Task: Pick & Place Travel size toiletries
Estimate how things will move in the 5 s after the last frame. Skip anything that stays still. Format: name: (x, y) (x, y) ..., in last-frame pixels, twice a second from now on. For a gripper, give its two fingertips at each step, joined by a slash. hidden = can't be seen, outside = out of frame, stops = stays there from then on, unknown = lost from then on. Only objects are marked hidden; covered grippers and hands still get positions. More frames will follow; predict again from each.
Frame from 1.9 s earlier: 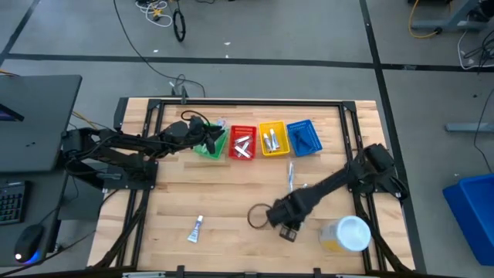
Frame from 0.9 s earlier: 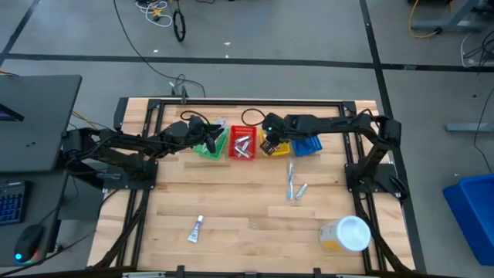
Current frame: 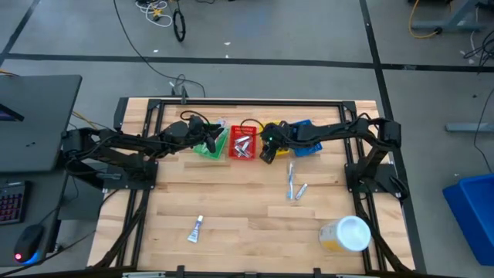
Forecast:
plastic-wrapped toothbrush: (291, 181) (291, 181) (291, 181) (291, 181) (291, 181) (291, 181) (281, 177) (257, 167) (242, 159) (241, 154) (241, 151)
small silver tube: (301, 192) (301, 192) (301, 192) (301, 192) (301, 192) (301, 192) (304, 191) (310, 191) stops
robot's left gripper: (221, 126)/(224, 129) (222, 127)/(224, 130) (230, 148)/(231, 152) (231, 156)/(231, 161) (230, 153)/(231, 158) (230, 153)/(231, 158) (230, 152)/(231, 157) (230, 153)/(231, 158) (231, 152)/(232, 160) (244, 147)/(246, 156) (247, 149)/(248, 153)
robot's right gripper: (264, 147)/(269, 139) (262, 147)/(268, 139) (255, 165)/(260, 156) (262, 167)/(267, 159) (285, 178)/(292, 173) (283, 177)/(289, 175) (284, 174)/(284, 174) (250, 172)/(251, 171) (237, 151)/(237, 150) stops

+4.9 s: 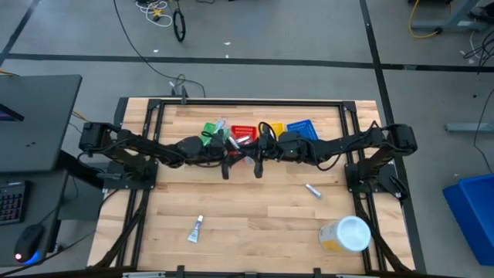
plastic-wrapped toothbrush: (241, 151) (241, 151) (220, 139) (216, 136) stops
robot's left gripper: (247, 147)/(248, 154) (247, 151)/(247, 152) (232, 138)/(233, 139) (210, 135)/(211, 136) (206, 140)/(208, 142) (208, 133)/(213, 137) (216, 133)/(220, 138) (219, 140)/(223, 145) stops
robot's right gripper: (238, 149)/(239, 148) (240, 152)/(241, 148) (253, 143)/(258, 134) (255, 143)/(260, 134) (255, 142)/(259, 135) (255, 143)/(260, 134) (254, 150)/(257, 141) (280, 181)/(284, 171) (311, 193)/(317, 185) (313, 193)/(317, 188) (278, 191)/(279, 189)

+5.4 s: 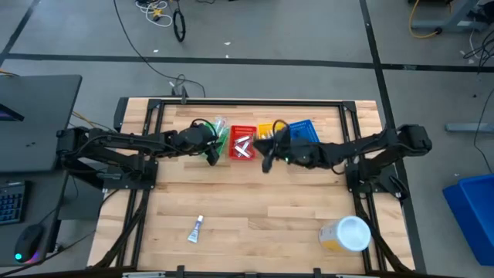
white and blue toothpaste tube: (195, 229) (195, 229) (195, 229) (195, 229) (195, 229) (196, 229) (196, 229) (204, 220) (223, 195) (241, 171) (246, 156)
small silver tube: (254, 142) (246, 143) (243, 144) (243, 144) (243, 144) (243, 144) (243, 144) (243, 144) (243, 144) (243, 144) hidden
robot's left gripper: (219, 138)/(222, 143) (219, 137)/(223, 141) (220, 136)/(223, 141) (226, 155)/(229, 159) (213, 192)/(215, 195) (196, 212)/(201, 216) (197, 228)/(203, 233) (196, 226)/(200, 229) (204, 224)/(206, 225) (236, 185)/(237, 188) (254, 140)/(256, 143)
robot's right gripper: (253, 145)/(254, 142) (246, 145)/(248, 142) (246, 144)/(250, 139) (243, 153)/(247, 143) (242, 157)/(245, 149) (241, 149)/(244, 141) (242, 149)/(245, 141) (243, 150)/(246, 142) (243, 151)/(246, 143) (275, 161)/(278, 154) (278, 160)/(281, 155)

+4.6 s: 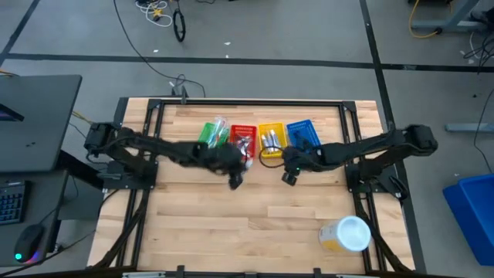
white and blue toothpaste tube: (245, 166) (246, 154) (247, 141) (248, 131) (248, 131) (248, 131) (251, 133) (262, 135) (270, 138) (268, 142) (268, 144)
robot's left gripper: (244, 171)/(246, 174) (254, 139)/(255, 142) (253, 135)/(254, 137) (250, 126)/(252, 129) (250, 126)/(252, 128) (250, 126)/(252, 128) (248, 125)/(253, 130) (244, 125)/(249, 130) (243, 125)/(248, 131) (219, 121)/(224, 127) (188, 125)/(192, 132)
robot's right gripper: (282, 163)/(285, 156) (270, 159)/(273, 153) (251, 154)/(257, 144) (244, 141)/(252, 133) (243, 137)/(247, 132) (245, 135)/(246, 134) (246, 135)/(247, 133) (270, 137)/(271, 136) (272, 145)/(275, 144) (273, 149)/(277, 143) (299, 157)/(298, 151)

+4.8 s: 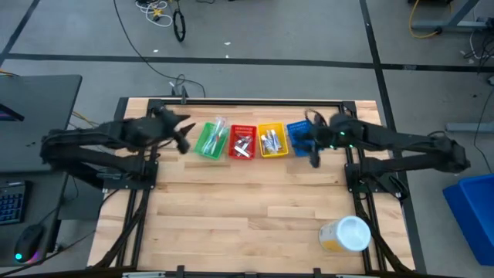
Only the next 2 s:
robot's left gripper: (192, 116)/(197, 122) (186, 137)/(187, 146) (189, 145)/(190, 153) stops
robot's right gripper: (291, 144)/(293, 137) (310, 160)/(309, 157) (315, 166)/(314, 164) (316, 176)/(315, 174) (319, 176)/(318, 174)

